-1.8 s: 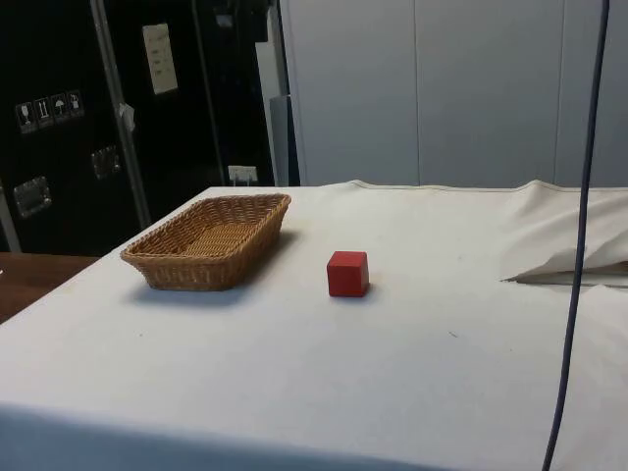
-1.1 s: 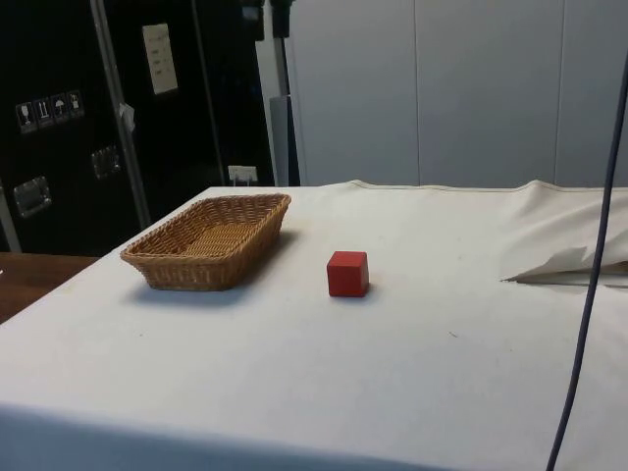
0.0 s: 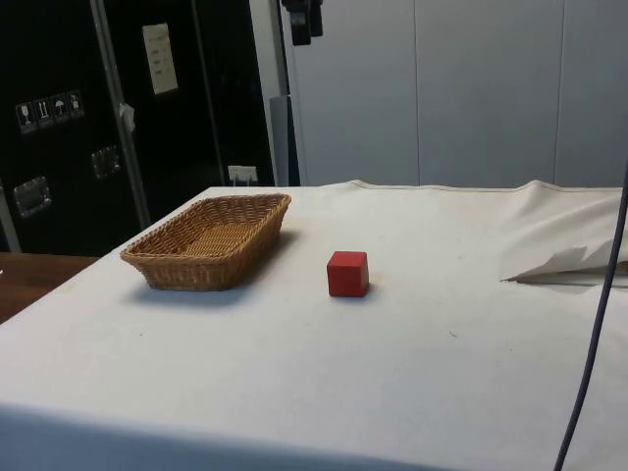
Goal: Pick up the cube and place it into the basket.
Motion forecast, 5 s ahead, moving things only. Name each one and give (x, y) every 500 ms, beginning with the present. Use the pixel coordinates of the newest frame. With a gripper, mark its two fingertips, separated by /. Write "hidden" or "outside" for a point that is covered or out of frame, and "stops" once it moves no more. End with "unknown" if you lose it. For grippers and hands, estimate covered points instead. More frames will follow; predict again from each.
black robot gripper: (301, 44)/(315, 35) (326, 47)/(337, 36) (328, 50)/(342, 38) (329, 50)/(344, 38) (325, 54)/(341, 41) (327, 65)/(345, 52) (327, 80)/(346, 68) (325, 101)/(343, 89) (322, 123)/(339, 110) (324, 142)/(339, 128) (325, 165)/(339, 149)

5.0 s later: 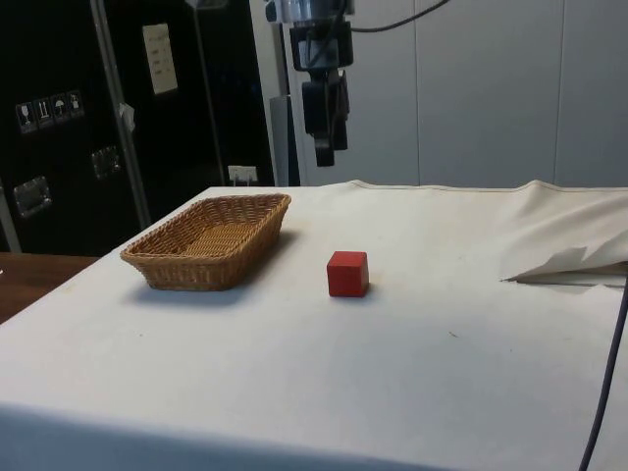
black robot gripper: (325, 165)/(339, 149) (329, 180)/(343, 163) (333, 195)/(347, 177) (335, 210)/(349, 190) (337, 224)/(351, 202) (337, 238)/(353, 214) (335, 257)/(351, 231) (333, 275)/(349, 248) (334, 284)/(350, 257) (334, 293)/(350, 265) (335, 294)/(351, 267)

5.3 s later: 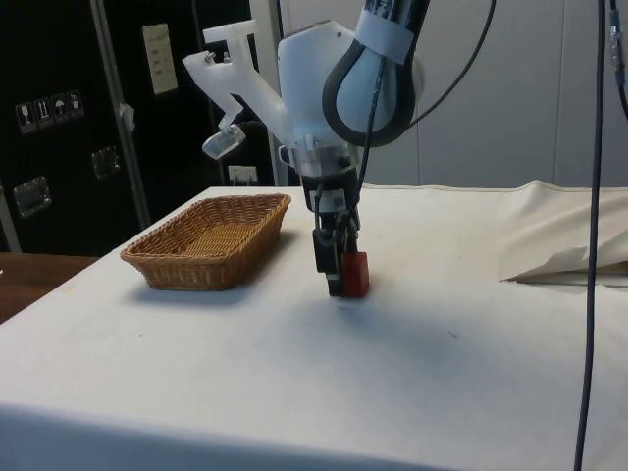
red cube: (347, 274) (347, 274) (347, 274) (347, 270) (344, 257) (342, 237) (341, 218) (340, 200) (339, 183) (337, 168) (335, 154)
black robot gripper: (336, 294)/(351, 267) (337, 294)/(351, 267) (341, 288)/(348, 273) (340, 285)/(348, 270) (337, 273)/(345, 257) (336, 253)/(343, 238) (334, 233)/(342, 219) (332, 215)/(341, 202) (331, 200)/(340, 186) (329, 185)/(338, 171) (327, 169)/(336, 157)

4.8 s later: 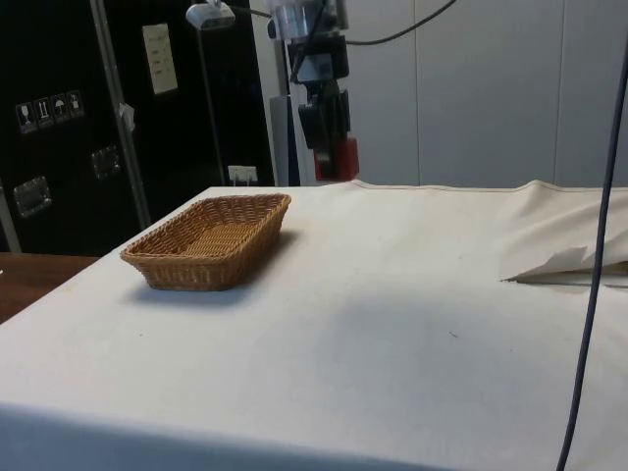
red cube: (336, 159) (333, 146) (331, 124) (330, 101) (327, 85) (318, 84) (307, 82) (292, 80) (267, 82) (237, 87) (211, 91)
black robot gripper: (328, 175)/(337, 162) (326, 161)/(335, 149) (323, 139)/(333, 128) (320, 115)/(332, 105) (317, 99)/(330, 90) (309, 98)/(322, 89) (298, 96)/(311, 86) (283, 94)/(297, 83) (257, 97)/(273, 86) (227, 102)/(244, 91) (200, 106)/(219, 94)

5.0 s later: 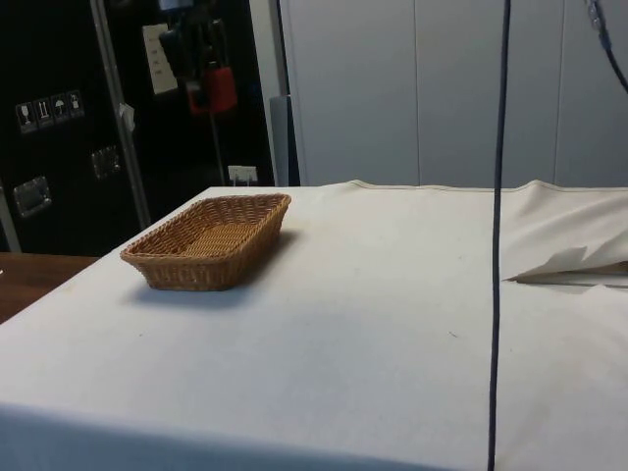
red cube: (211, 91) (187, 95) (180, 97) (181, 104) (182, 117) (183, 130) (185, 142) (187, 164) (190, 186) (193, 206) (197, 222)
black robot gripper: (200, 106)/(219, 94) (176, 110)/(196, 98) (168, 112)/(189, 100) (170, 119)/(190, 107) (171, 131)/(192, 119) (172, 144)/(193, 131) (173, 156)/(194, 143) (176, 179)/(197, 165) (178, 202)/(199, 187) (181, 222)/(202, 206) (184, 239)/(206, 222)

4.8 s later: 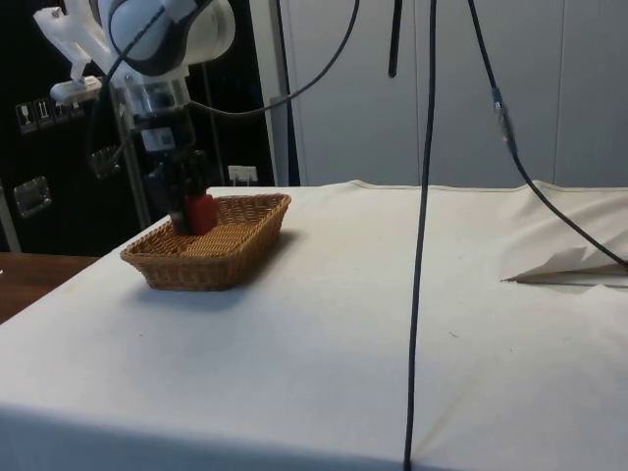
red cube: (195, 216) (200, 231) (204, 245) (205, 251) stops
black robot gripper: (182, 233)/(204, 216) (187, 248)/(208, 231) (191, 263)/(211, 244) (192, 269)/(213, 250) (192, 269)/(213, 250) (190, 270)/(214, 249) (185, 272)/(217, 245) (183, 257)/(214, 233) (180, 235)/(210, 214) (175, 215)/(206, 195) (170, 194)/(203, 176)

